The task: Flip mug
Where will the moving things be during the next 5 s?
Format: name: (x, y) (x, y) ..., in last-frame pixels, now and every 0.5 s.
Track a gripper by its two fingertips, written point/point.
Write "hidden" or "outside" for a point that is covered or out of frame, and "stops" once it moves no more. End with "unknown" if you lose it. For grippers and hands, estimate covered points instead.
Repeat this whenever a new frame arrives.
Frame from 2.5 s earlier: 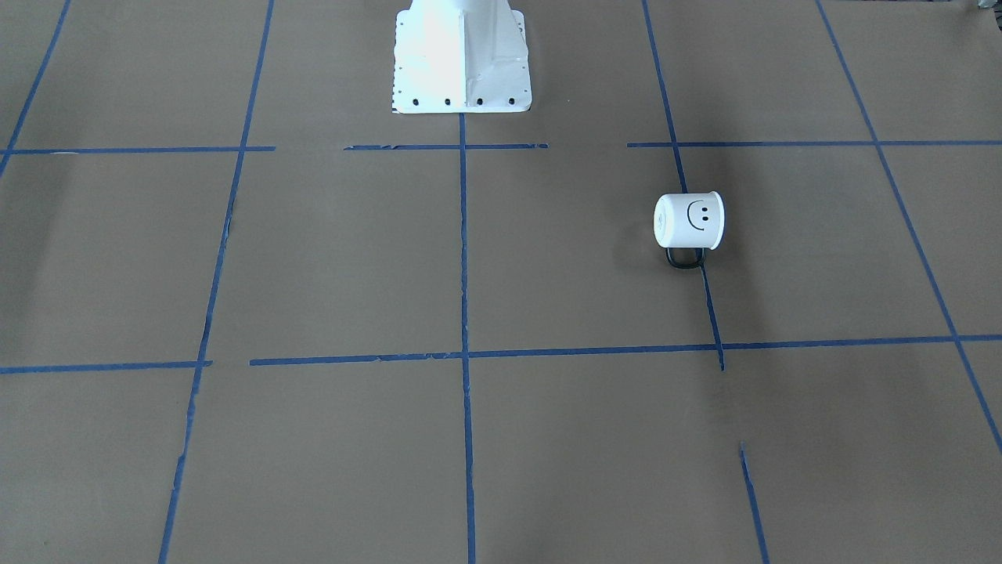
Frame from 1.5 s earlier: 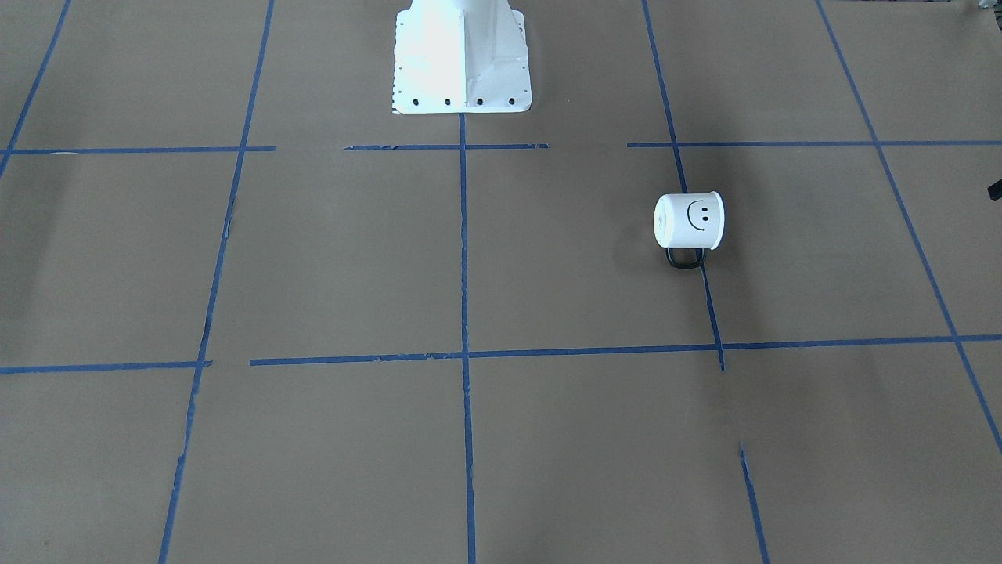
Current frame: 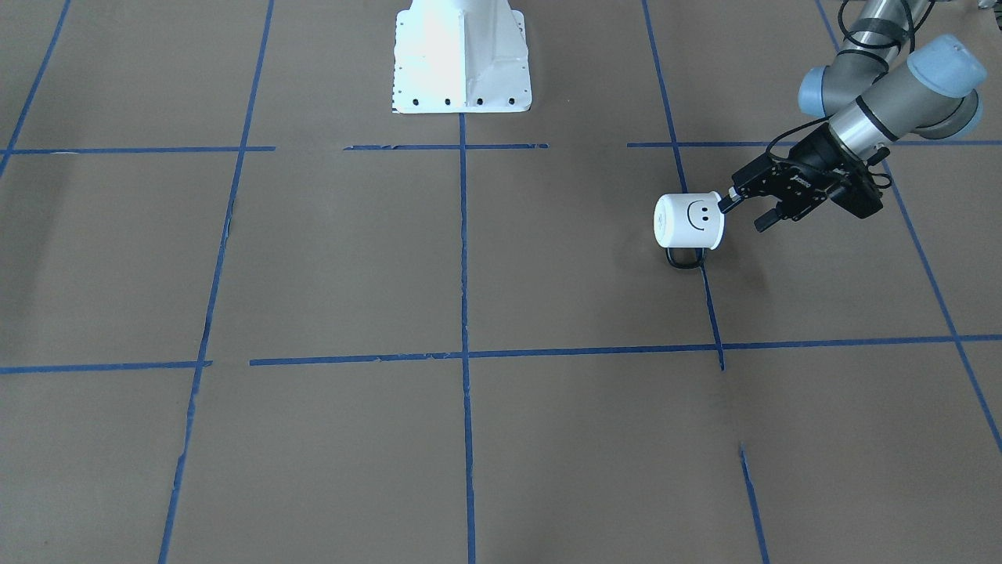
white smiley mug: (689, 222) (688, 224) (686, 225) (674, 220) (662, 215) (632, 211) (593, 214) (530, 239) (484, 250) (478, 230) (466, 223)
robot's left gripper: (755, 228)/(721, 210) (725, 235)/(697, 215) (702, 242)/(678, 221) (680, 225)/(660, 205) (646, 199)/(643, 196) (627, 187)/(625, 185) (572, 202)/(569, 202) (495, 229)/(492, 229) (463, 245)/(459, 245) (451, 223)/(448, 223) (439, 212)/(428, 212)

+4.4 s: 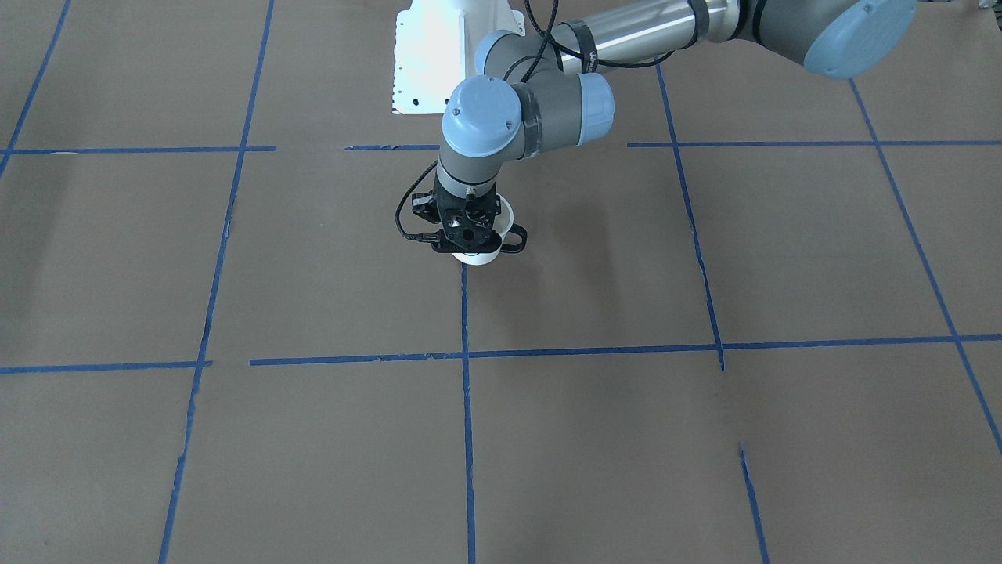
white smiley mug: (481, 232) (468, 224) (460, 219) stops
robot's left gripper: (455, 228)/(452, 228) (439, 212)/(434, 212) (460, 208)/(412, 207) (558, 207)/(501, 202) (737, 245)/(677, 236) (970, 237)/(903, 226) outside outside stops

